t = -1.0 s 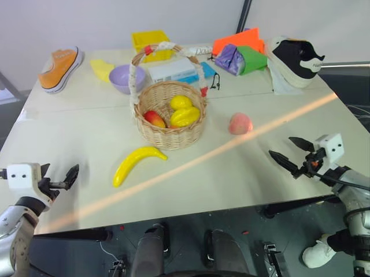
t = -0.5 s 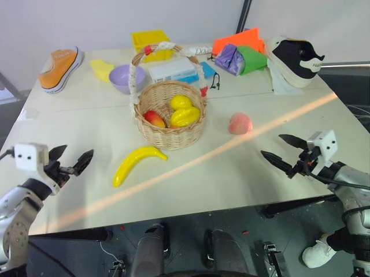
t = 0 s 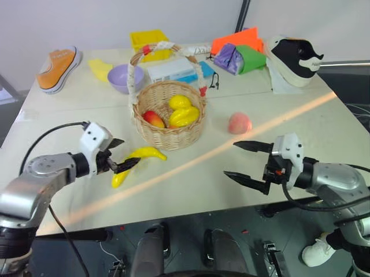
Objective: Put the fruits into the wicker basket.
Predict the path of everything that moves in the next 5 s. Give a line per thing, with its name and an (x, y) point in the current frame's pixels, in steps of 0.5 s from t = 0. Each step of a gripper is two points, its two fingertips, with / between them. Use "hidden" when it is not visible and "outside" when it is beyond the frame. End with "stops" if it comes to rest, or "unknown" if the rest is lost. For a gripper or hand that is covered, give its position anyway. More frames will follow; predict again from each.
yellow banana: (135, 160) (132, 159) (99, 140) (150, 117) (175, 104) (178, 105) (177, 105) (173, 106) (171, 107) (166, 103) (166, 99)
pink peach: (240, 124) (240, 124) (240, 124) (240, 124) (240, 124) (240, 124) (236, 120) (224, 108) (166, 104) (178, 113) (177, 109)
red-yellow mango: (154, 120) (154, 120) (154, 120) (154, 120) (154, 120) (154, 120) (154, 120) (152, 117) (152, 116) (151, 115) (150, 109)
left gripper: (124, 141)/(141, 158) (125, 155)/(136, 164) (90, 137)/(106, 145) (141, 115)/(152, 121) (157, 73)/(176, 94) (171, 118)/(184, 144) (169, 122)/(183, 148) (146, 118)/(160, 141) (128, 114)/(147, 135) (135, 111)/(154, 133) (142, 107)/(162, 129)
right gripper: (223, 171)/(233, 144) (214, 174)/(224, 144) (216, 172)/(224, 143) (216, 164)/(226, 136) (226, 144)/(242, 122) (234, 119)/(252, 111) (226, 120)/(243, 111) (215, 110)/(231, 97) (153, 103)/(173, 93) (195, 89)/(218, 69) (199, 86)/(205, 84)

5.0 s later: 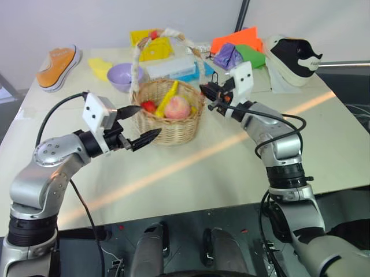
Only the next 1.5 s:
yellow banana: (166, 99) (236, 86) (289, 89) (290, 91)
pink peach: (177, 109) (246, 98) (295, 101) (296, 103)
wicker basket: (168, 100) (240, 87) (293, 90) (294, 91)
red-yellow mango: (150, 109) (221, 92) (274, 90) (275, 92)
yellow lemon: (180, 101) (246, 91) (295, 95) (297, 97)
yellow starfruit: (183, 113) (251, 102) (300, 104) (302, 105)
left gripper: (142, 107)/(162, 129) (146, 106)/(165, 128) (140, 113)/(159, 131) (125, 123)/(144, 137)
right gripper: (199, 86)/(205, 84) (274, 80)/(279, 78) (319, 100)/(332, 95) (308, 115)/(335, 106)

